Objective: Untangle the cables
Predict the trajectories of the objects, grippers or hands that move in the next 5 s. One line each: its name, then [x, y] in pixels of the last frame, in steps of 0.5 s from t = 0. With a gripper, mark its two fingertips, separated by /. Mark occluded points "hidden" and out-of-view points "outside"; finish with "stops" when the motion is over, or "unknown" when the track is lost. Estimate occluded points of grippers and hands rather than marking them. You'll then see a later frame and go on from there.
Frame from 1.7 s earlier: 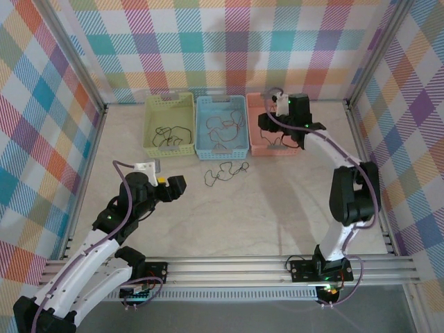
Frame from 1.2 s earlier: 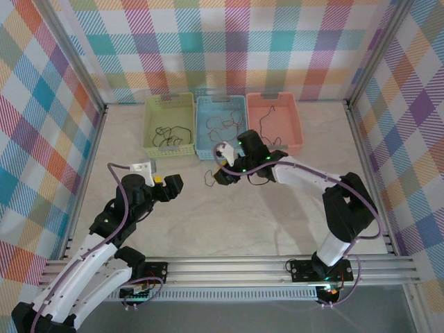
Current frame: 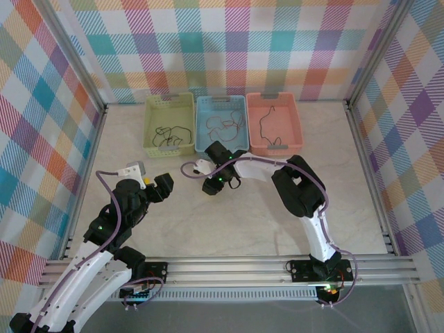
thin black cable: [225, 173] [223, 172] [220, 172] [220, 176] [220, 180] [214, 186] [214, 182] [216, 177] [218, 180] [221, 170] [229, 177]
robot's left gripper: [149, 179]/[168, 174] [149, 179]/[168, 174] [166, 185]/[183, 181] [181, 174]/[196, 173] [194, 163]/[209, 167] [203, 163]/[216, 168] [210, 164]/[223, 169] [208, 155]/[224, 158] [202, 155]/[218, 157] [190, 156]/[199, 157] [177, 154]/[189, 153]
robot's right gripper: [206, 191]/[210, 184] [208, 186]/[209, 186] [211, 168]/[212, 168] [216, 162]/[216, 162] [217, 167]/[217, 167] [216, 167]/[216, 167] [216, 165]/[216, 165] [215, 165]/[215, 165] [223, 163]/[223, 162] [249, 151]/[249, 151] [264, 147]/[264, 147]

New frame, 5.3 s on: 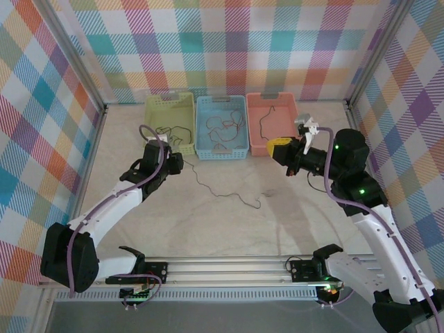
thin black cable: [222, 192] [217, 183] [207, 172] [204, 176] [211, 177] [215, 201] [210, 214] [208, 213] [214, 200] [222, 178] [230, 155]
robot's left gripper: [167, 159]/[178, 157] [167, 159]/[176, 157] [171, 141]/[179, 140] [167, 140]/[177, 139] [152, 171]/[176, 171] [185, 193]/[198, 202] [180, 182]/[199, 186] [173, 172]/[195, 173] [167, 168]/[189, 168] [169, 181]/[192, 189] [163, 182]/[186, 195]
robot's right gripper: [267, 144]/[268, 144] [250, 151]/[256, 144] [204, 182]/[207, 167] [193, 174]/[193, 174] [237, 126]/[237, 126] [261, 99]/[261, 98] [216, 186]/[216, 169] [194, 217]/[192, 197] [187, 189]/[187, 189] [211, 123]/[211, 123] [216, 135]/[217, 135]

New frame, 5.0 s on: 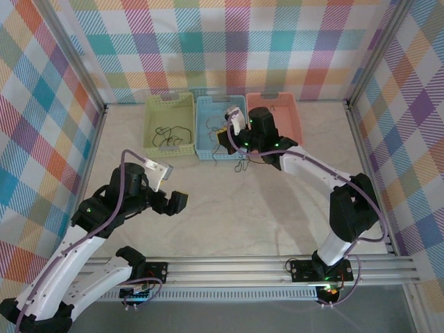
thin black cable: [230, 155] [201, 101] [190, 109] [182, 133] [179, 139] stops
robot's left gripper: [163, 182]/[186, 195] [149, 185]/[175, 192] [149, 186]/[174, 193] [148, 186]/[174, 192] [148, 186]/[174, 192] [149, 186]/[175, 193] [150, 187]/[176, 191] [155, 160]/[179, 159] [171, 145]/[186, 145] [173, 143]/[173, 143] [170, 129]/[170, 129]
robot's right gripper: [216, 135]/[217, 135] [191, 58]/[192, 57] [179, 63]/[180, 63] [167, 111]/[175, 108] [176, 119]/[188, 112] [171, 128]/[183, 121] [176, 131]/[186, 128] [175, 128]/[186, 126] [176, 130]/[187, 129] [183, 135]/[193, 134] [193, 136]/[202, 132]

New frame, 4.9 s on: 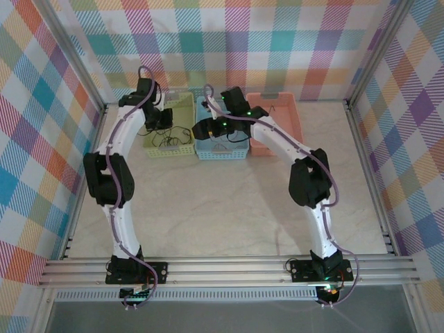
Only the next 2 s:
robot's left gripper: [169, 125]/[169, 125] [150, 134]/[173, 129] [131, 172]/[156, 166] [136, 176]/[160, 172] [146, 168]/[168, 168]
robot's right gripper: [192, 135]/[202, 132] [202, 147]/[212, 142] [255, 154]/[274, 148] [290, 170]/[314, 169] [296, 162]/[319, 163]

